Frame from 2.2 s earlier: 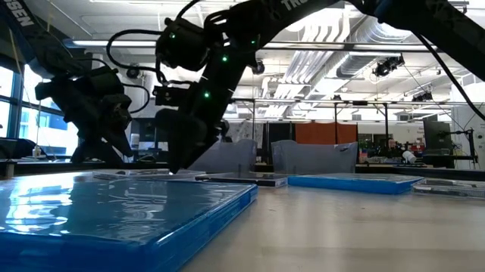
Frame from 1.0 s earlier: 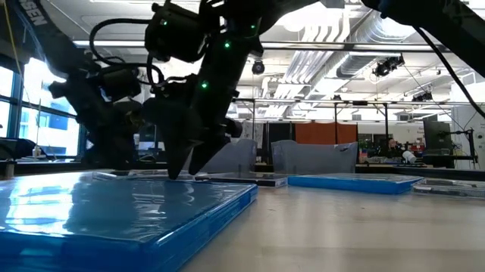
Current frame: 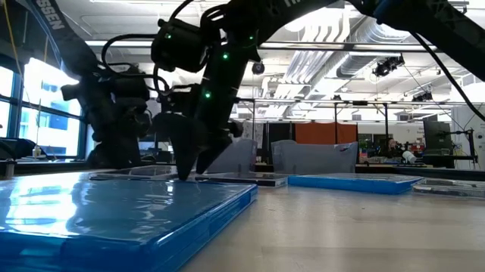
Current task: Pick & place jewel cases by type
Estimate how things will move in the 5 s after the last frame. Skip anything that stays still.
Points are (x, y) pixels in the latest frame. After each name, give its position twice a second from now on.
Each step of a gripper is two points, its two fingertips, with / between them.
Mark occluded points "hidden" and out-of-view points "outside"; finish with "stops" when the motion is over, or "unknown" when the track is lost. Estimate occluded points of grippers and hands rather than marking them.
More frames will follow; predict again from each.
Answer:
clear CD jewel case: (142, 173) (161, 165) (170, 152) (186, 122) (209, 115) (214, 119) (214, 124) (212, 138) (211, 155) stops
robot's left gripper: (130, 178)/(137, 168) (147, 161)/(153, 152) (154, 147)/(159, 138) (181, 103)/(185, 97) (189, 110)/(196, 105) (196, 112)/(205, 107) (195, 120)/(204, 117) (188, 127)/(198, 124) (187, 128)/(196, 126) (196, 105)/(202, 99) (177, 108)/(176, 98)
robot's right gripper: (185, 178)/(198, 172) (196, 173)/(206, 165) (204, 162)/(211, 153) (217, 116)/(224, 107) (234, 110)/(240, 100) (237, 116)/(244, 108) (237, 118)/(244, 110) (235, 124)/(243, 117) (236, 126)/(242, 118) (241, 75)/(248, 67) (269, 58)/(275, 50)

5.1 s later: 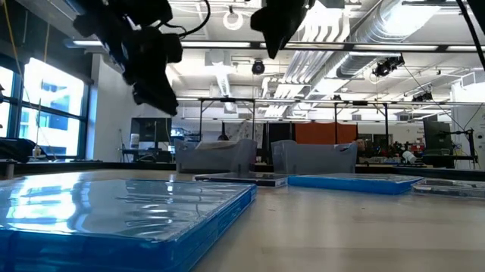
clear CD jewel case: (245, 178) (245, 178) (241, 178) (231, 178) (224, 178) (225, 178) (226, 178) (223, 163) (219, 145) (215, 129) (217, 115)
robot's left gripper: (175, 115)/(177, 107) (174, 140)/(179, 132) (187, 166)/(193, 159) (184, 174)/(192, 166) (180, 176)/(189, 168) (192, 181)/(201, 173) (205, 189)/(213, 179) (209, 169)/(216, 159) (218, 136)/(225, 128) (215, 127)/(222, 120) (221, 103)/(229, 98)
robot's right gripper: (273, 57)/(279, 50) (322, 140)/(318, 131) (290, 177)/(286, 169) (253, 175)/(247, 165) (260, 176)/(249, 163) (258, 182)/(247, 168) (256, 184)/(247, 168) (259, 175)/(250, 158) (230, 148)/(224, 131) (223, 131)/(220, 115) (223, 127)/(222, 113)

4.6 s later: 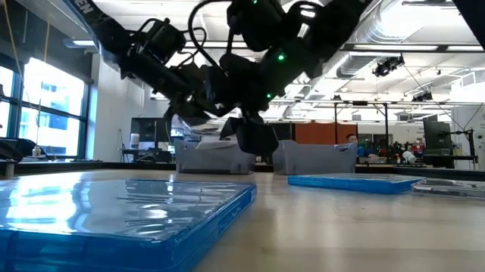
clear CD jewel case: (214, 125) (217, 113) (220, 117) (219, 126) (219, 132) (218, 153) stops
robot's left gripper: (217, 123)/(224, 116) (220, 101)/(228, 96) (214, 100)/(223, 97) (206, 108)/(215, 106) (199, 130)/(209, 129) (199, 128)/(209, 127) (218, 125)/(226, 121) (238, 115)/(243, 109) (267, 107)/(268, 100) (335, 112)/(337, 112) (369, 127)/(374, 129)
robot's right gripper: (223, 129)/(221, 113) (223, 125)/(222, 111) (232, 133)/(232, 122) (240, 134)/(240, 123) (242, 134)/(243, 122) (247, 132)/(247, 120) (250, 104)/(250, 90) (301, 86)/(298, 78) (415, 91)/(406, 90) outside outside

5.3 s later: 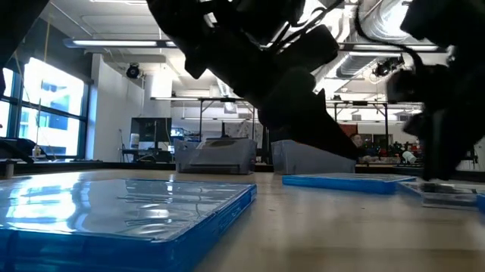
clear CD jewel case: (453, 194) (453, 195) (452, 195) (451, 194) (443, 196) (429, 196) (425, 195) (418, 195) (414, 192) (412, 188) (400, 185)
robot's left gripper: (354, 151)/(358, 154) (353, 159)/(354, 164) (380, 144)/(375, 159) (392, 153)/(388, 174) (393, 161)/(380, 185) (381, 152)/(366, 174) (344, 171)/(330, 184) (363, 170)/(343, 189) (379, 168)/(353, 193) (374, 157)/(353, 181) (342, 166)/(337, 171)
robot's right gripper: (439, 180)/(424, 181) (438, 131)/(409, 130) outside outside outside outside outside outside outside outside (471, 185)/(449, 172)

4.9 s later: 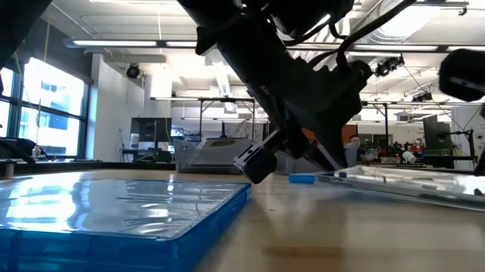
clear CD jewel case: (409, 185) (369, 181) (335, 177) (313, 176) (301, 175) (301, 175) (301, 175) (300, 175) (298, 175) (292, 169) (294, 164)
robot's left gripper: (349, 165)/(342, 173) (316, 169)/(315, 170) (297, 166)/(296, 167) (320, 153)/(319, 154) (292, 115)/(292, 115) (277, 128)/(277, 126) (270, 163)/(281, 154) (272, 158)/(284, 147) (263, 162)/(275, 154) (269, 182)/(282, 171) (271, 181)/(282, 170)
robot's right gripper: outside/(462, 173) (421, 175)/(408, 166) (392, 172)/(384, 164) (364, 162)/(360, 156) (349, 147)/(344, 141) (355, 148)/(338, 133) (361, 162)/(341, 146) (353, 181)/(334, 160) (342, 185)/(324, 167) (330, 184)/(314, 168) (328, 173)/(319, 163)

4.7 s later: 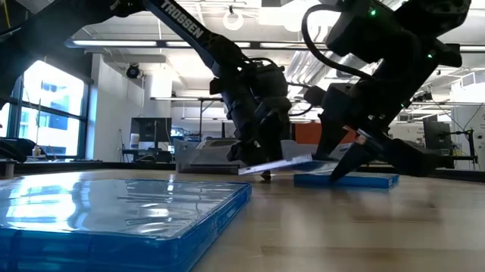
clear CD jewel case: (289, 165) (298, 162) (288, 143) (277, 123) (256, 91) (227, 87) (216, 123) (218, 141) (217, 146) (217, 150) hidden
blue Blu-ray case: (346, 180) (353, 180) (356, 180) (360, 180) stops
robot's left gripper: (270, 181)/(283, 170) (272, 177)/(283, 165) (297, 109)/(303, 88) outside outside outside outside outside outside outside (191, 3)/outside
robot's right gripper: (327, 181)/(315, 169) (335, 173)/(328, 165) (336, 152)/(334, 149) (330, 136)/(330, 134) (266, 94)/(266, 93) (232, 84)/(232, 84) (220, 112)/(221, 112) (234, 120)/(238, 123) (249, 57)/(252, 59) (278, 38)/(269, 46) (203, 122)/(193, 123)

